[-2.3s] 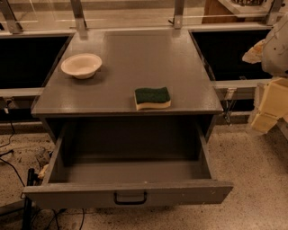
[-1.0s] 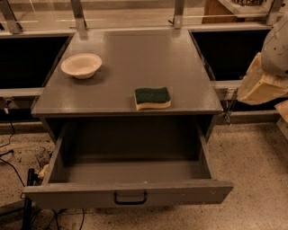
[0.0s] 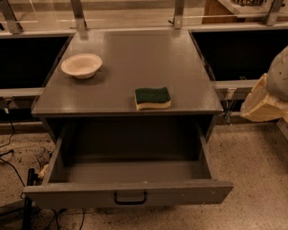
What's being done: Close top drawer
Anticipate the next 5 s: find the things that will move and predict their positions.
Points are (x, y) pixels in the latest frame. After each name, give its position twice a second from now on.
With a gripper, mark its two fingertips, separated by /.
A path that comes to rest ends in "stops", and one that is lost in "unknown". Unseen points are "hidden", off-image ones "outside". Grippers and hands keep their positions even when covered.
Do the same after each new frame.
robot gripper: (241, 111)/(243, 116) (240, 119)/(242, 124) (238, 128)/(241, 133) (242, 141)/(244, 149) (246, 154)/(247, 165) (245, 168)/(247, 180) (241, 180)/(244, 192) (237, 188)/(241, 198) (230, 203)/(234, 212) (222, 212)/(225, 220) (216, 211)/(219, 219)

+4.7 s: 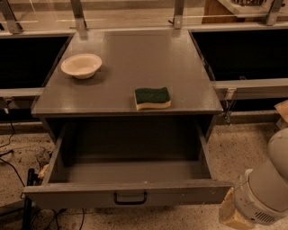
gray drawer with black handle: (130, 163) (130, 163) (130, 163) (130, 163) (130, 163) (130, 162) (130, 159) (130, 155) (130, 152) (130, 150) (130, 147)
robot gripper: (219, 215)/(223, 223) (214, 209)/(218, 217) (213, 205)/(216, 212) (212, 204)/(215, 210) (209, 203)/(211, 208) (207, 199)/(209, 205) (203, 190)/(205, 194) (200, 184)/(202, 188) (196, 179)/(198, 183) (190, 174)/(192, 177) (182, 168)/(184, 172)

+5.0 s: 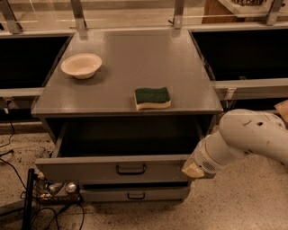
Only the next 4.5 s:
gray drawer with black handle: (130, 147) (130, 145) (130, 138) (130, 138) (130, 138) (130, 136) stops
robot gripper: (182, 168)/(184, 172) (180, 164)/(182, 167) (176, 150)/(178, 154) (180, 155)/(182, 159) (183, 160)/(185, 164) (180, 152)/(181, 155) (176, 144)/(178, 147) (184, 147)/(185, 150) (191, 150)/(193, 154) (196, 153)/(198, 156)

